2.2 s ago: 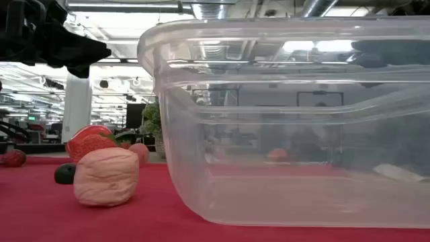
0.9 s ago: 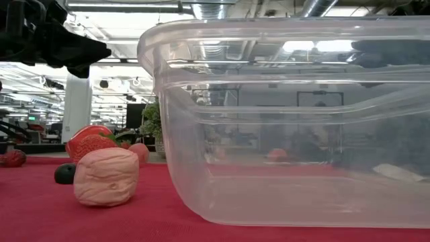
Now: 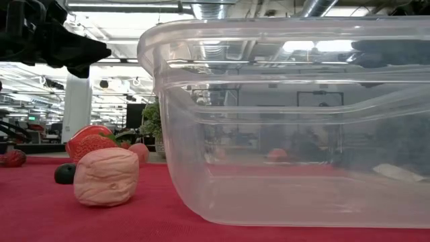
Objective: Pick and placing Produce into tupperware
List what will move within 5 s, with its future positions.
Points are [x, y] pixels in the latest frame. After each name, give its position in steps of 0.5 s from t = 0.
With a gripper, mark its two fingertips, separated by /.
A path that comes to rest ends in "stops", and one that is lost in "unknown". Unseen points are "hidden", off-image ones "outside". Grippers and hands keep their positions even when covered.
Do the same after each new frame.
robot's left gripper: [111, 54]/[106, 49] [111, 52]/[106, 48] [112, 30]/[109, 23] [114, 35]/[112, 28] [116, 42]/[116, 36] stops
robot's right gripper: [356, 47]/[342, 60] [354, 28]/[342, 45] [353, 22]/[342, 39] [338, 37]/[333, 52] [304, 39]/[307, 50] [279, 86]/[289, 92] [268, 116]/[280, 119] [265, 141]/[277, 143] [259, 148]/[271, 149] [257, 149]/[269, 150] [260, 156]/[272, 157]

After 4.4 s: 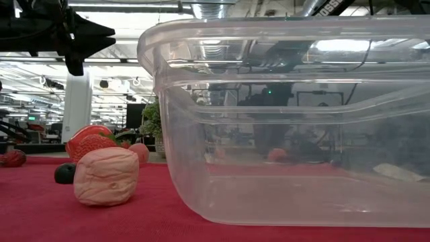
dark blueberry: [267, 160] [267, 160] [267, 160] [267, 160] [267, 160] [267, 157] [266, 138] [264, 96] [282, 69] [313, 52] [299, 79]
robot's right gripper: [258, 147]/[270, 149] [260, 153]/[272, 155] [261, 156]/[271, 157] [263, 156]/[269, 157] [263, 156]/[269, 156] [264, 166]/[268, 166] [255, 135]/[259, 136] [245, 94]/[248, 96] [250, 40]/[250, 46] [279, 35]/[276, 46] [312, 79]/[306, 92]

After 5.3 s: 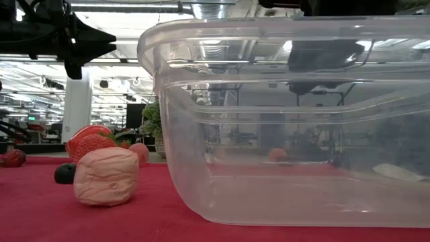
dark blueberry: [297, 91] [292, 169] stops
robot's left gripper: [117, 48]/[117, 41] [117, 48]/[117, 41] [117, 48]/[117, 42] [117, 57]/[117, 51] [120, 42]/[118, 31] [121, 26]/[117, 15] [72, 52]/[59, 34] [22, 98]/[7, 84] outside outside outside
robot's right gripper: [304, 78]/[298, 95] [296, 81]/[285, 104] [276, 53]/[270, 68] [236, 44]/[235, 53] [225, 31]/[225, 41] outside outside outside stops

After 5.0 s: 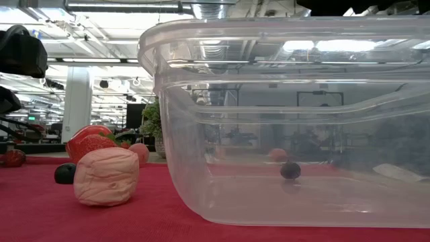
dark blueberry: [290, 171] [290, 171] [290, 171] [290, 171] [290, 171] [290, 171] [281, 170] stops
dark red cherry: [14, 159] [14, 159] [14, 159] [22, 156] [17, 157] [25, 144] [23, 149] [14, 153] [4, 156] [0, 157] [0, 157]
clear plastic tupperware: [296, 121] [296, 121] [296, 121] [296, 121] [296, 121] [296, 121] [285, 122] stops
pink wrinkled marshmallow: [106, 177] [106, 177] [106, 177] [106, 177] [106, 177] [106, 177] [98, 174] stops
red tablecloth: [202, 200] [202, 200] [202, 200] [202, 199] [202, 199] [202, 198] [194, 197] stops

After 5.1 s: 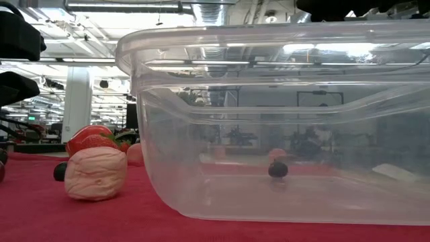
dark red cherry: [0, 157] [1, 157] [24, 156] [29, 158] stops
robot's left gripper: outside outside outside outside outside outside outside outside outside outside [5, 150]/[0, 150]
robot's right gripper: outside/[301, 5] outside/[301, 6] outside/[301, 6] [305, 1]/[297, 13] [287, 19]/[283, 29] [293, 12]/[288, 23] stops

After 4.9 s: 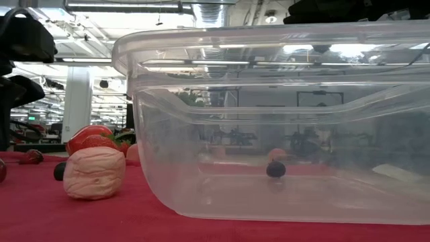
dark red cherry: [32, 157] [32, 157] [32, 157] [32, 157] [32, 157] [37, 154] [56, 111] [142, 54] [190, 64] [223, 104] [202, 168]
robot's left gripper: outside [30, 151]/[22, 151] [38, 151]/[25, 151] [35, 161]/[24, 160] [33, 163]/[24, 163] [36, 161]/[34, 161] [60, 115]/[55, 111] [150, 43]/[147, 35] [204, 68]/[201, 58] [239, 87]/[240, 73] [236, 60]/[235, 40]

